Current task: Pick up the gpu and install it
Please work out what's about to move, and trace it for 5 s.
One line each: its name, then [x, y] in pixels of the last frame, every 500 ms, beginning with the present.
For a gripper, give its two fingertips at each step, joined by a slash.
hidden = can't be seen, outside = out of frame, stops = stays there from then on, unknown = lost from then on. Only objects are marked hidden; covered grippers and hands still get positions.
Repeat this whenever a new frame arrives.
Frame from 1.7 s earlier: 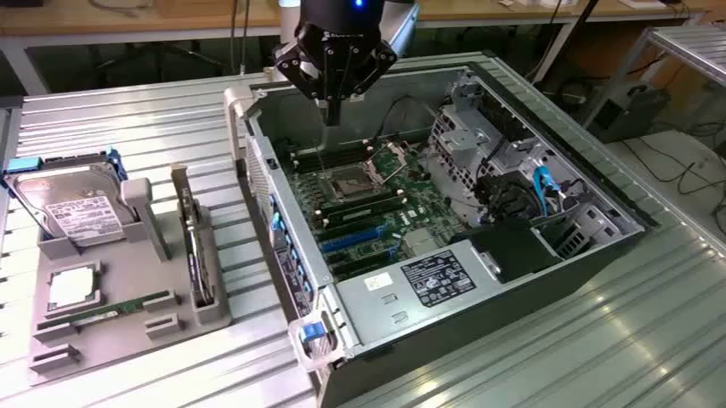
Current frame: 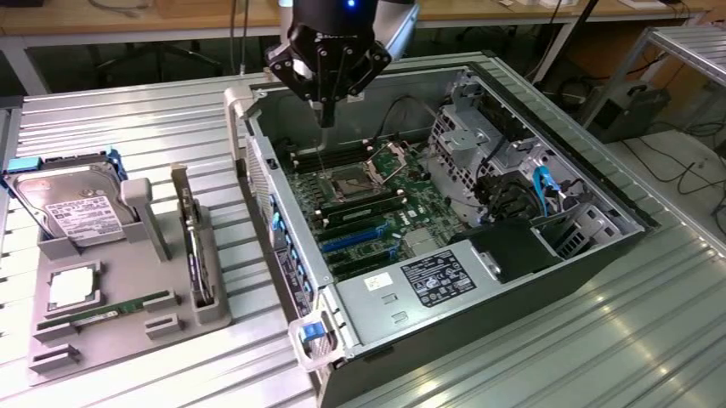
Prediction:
gripper: [324, 124]/[324, 124] [304, 131]/[304, 131] [281, 139]/[281, 139] [253, 149]/[252, 149] [226, 160]/[226, 160] [200, 171]/[199, 171] [187, 179]/[186, 179] [187, 179]/[186, 179] [187, 179]/[186, 179] [187, 179]/[186, 179] [195, 178]/[178, 181]

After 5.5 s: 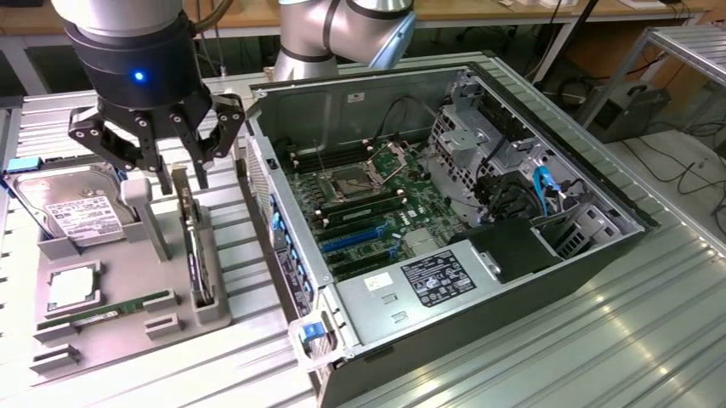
gripper: [201, 185]/[174, 189] [202, 193]/[168, 199] [202, 200]/[168, 206] [200, 207]/[167, 213] [200, 213]/[168, 219] [201, 220]/[169, 225] [203, 228]/[172, 233] [205, 234]/[175, 239] [207, 240]/[177, 245] [207, 242]/[178, 247] [207, 246]/[178, 251]

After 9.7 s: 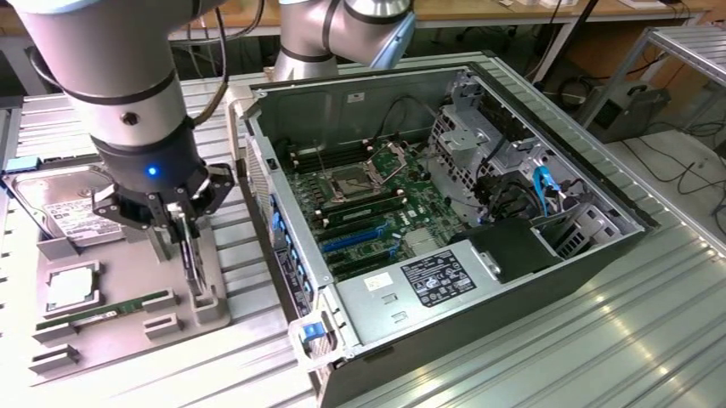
graphics card: [188, 232] [187, 220] [185, 207] [184, 195] [185, 182] [199, 165] [223, 149] [250, 135] [275, 125] [298, 118] [326, 113]
gripper: [194, 235]/[180, 238] [190, 220]/[175, 223] [187, 204]/[172, 208] [187, 188]/[171, 192] [192, 172]/[175, 175] [206, 155]/[188, 159] [230, 136]/[211, 139] [254, 118]/[235, 121] [278, 106]/[260, 109] [302, 98]/[285, 101] [327, 93]/[311, 96]

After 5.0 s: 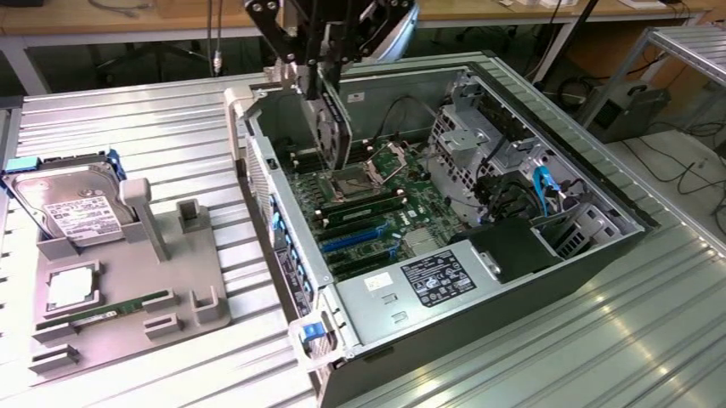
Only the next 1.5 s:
graphics card: [326, 113] [354, 114] [378, 117] [398, 120]
gripper: [327, 93]/[311, 96] [354, 93]/[339, 96] [376, 98]/[362, 100] [397, 103]/[384, 105]

